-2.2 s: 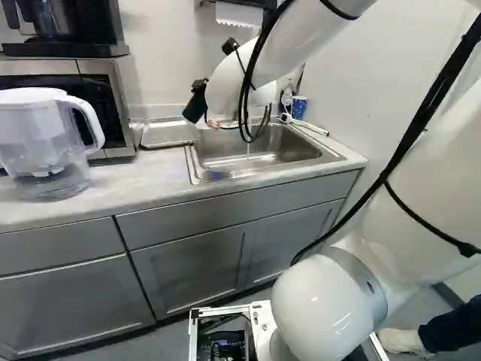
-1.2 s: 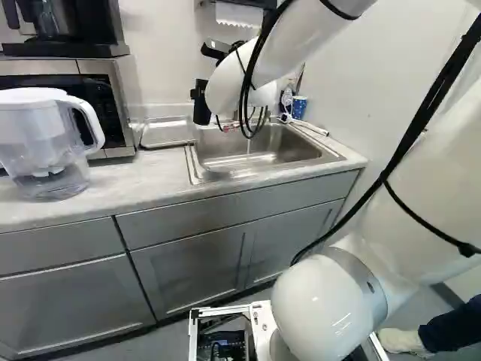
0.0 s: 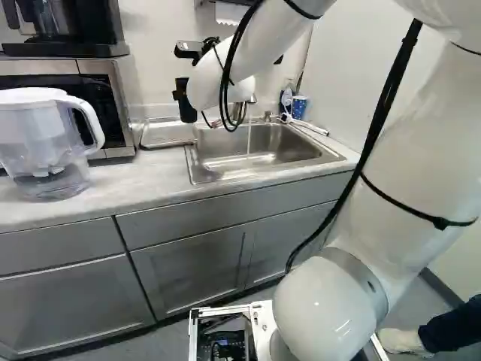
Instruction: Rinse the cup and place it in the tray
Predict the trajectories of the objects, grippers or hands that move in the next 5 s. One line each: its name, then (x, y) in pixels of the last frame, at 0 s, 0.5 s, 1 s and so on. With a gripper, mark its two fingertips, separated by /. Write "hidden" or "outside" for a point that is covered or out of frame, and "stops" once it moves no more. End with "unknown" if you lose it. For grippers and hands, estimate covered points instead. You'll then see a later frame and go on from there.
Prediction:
dark blue cup: (186, 100) (177, 104) (176, 108) (175, 112) (176, 117) stops
black two-finger gripper: (174, 96)/(197, 93) (164, 99)/(188, 98) (163, 103)/(186, 101) (163, 107)/(187, 106) (163, 112)/(188, 110) (159, 112)/(193, 110) (156, 107)/(196, 105) (156, 101)/(196, 99) (156, 94)/(196, 92) (163, 88)/(203, 86) (176, 83)/(215, 82)

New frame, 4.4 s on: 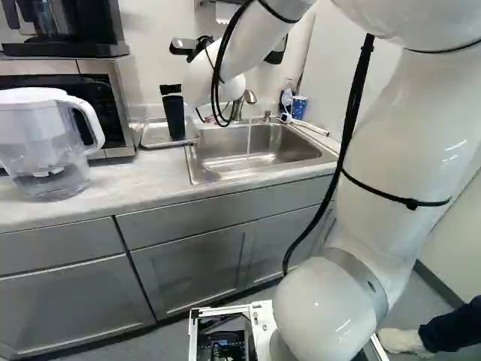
black two-finger gripper: (160, 89)/(201, 87) (173, 84)/(213, 83) (186, 79)/(225, 78) (198, 71)/(237, 71) (204, 67)/(242, 68) (205, 67)/(242, 68) (204, 70)/(240, 71) (205, 73)/(241, 74) (205, 76)/(241, 76) (206, 77)/(242, 78) (210, 74)/(246, 75)

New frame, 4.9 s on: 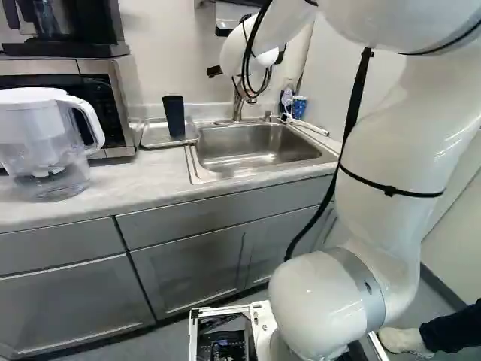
black two-finger gripper: (208, 74)/(244, 75) (219, 74)/(255, 75) (228, 79)/(265, 79) (235, 89)/(273, 89) (242, 109)/(280, 108) (248, 125)/(286, 123) stops

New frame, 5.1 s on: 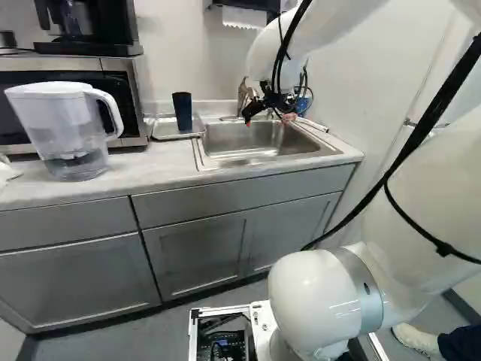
dark blue cup: (183, 111) (201, 108) (212, 104) (215, 102) (217, 100) (218, 98) stops
black two-finger gripper: (248, 126)/(286, 123) (248, 126)/(286, 123) (248, 126)/(286, 123) (248, 126)/(286, 123) (248, 126)/(286, 123) (248, 126)/(286, 123) (248, 126)/(286, 124) (248, 127)/(285, 124) (247, 128)/(285, 125) (246, 131)/(284, 129) (243, 135)/(282, 135)

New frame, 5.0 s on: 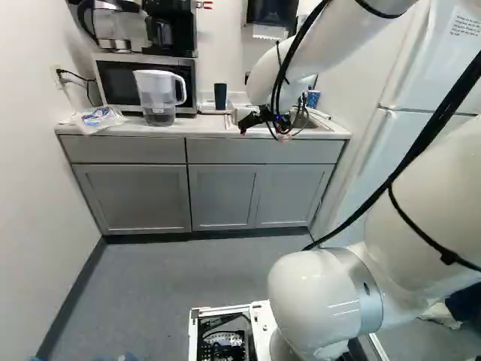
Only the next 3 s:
black two-finger gripper: (243, 135)/(282, 135) (240, 141)/(280, 141) (237, 149)/(280, 149) (238, 156)/(282, 157) (240, 162)/(285, 163) (242, 166)/(288, 167) (243, 167)/(289, 168)

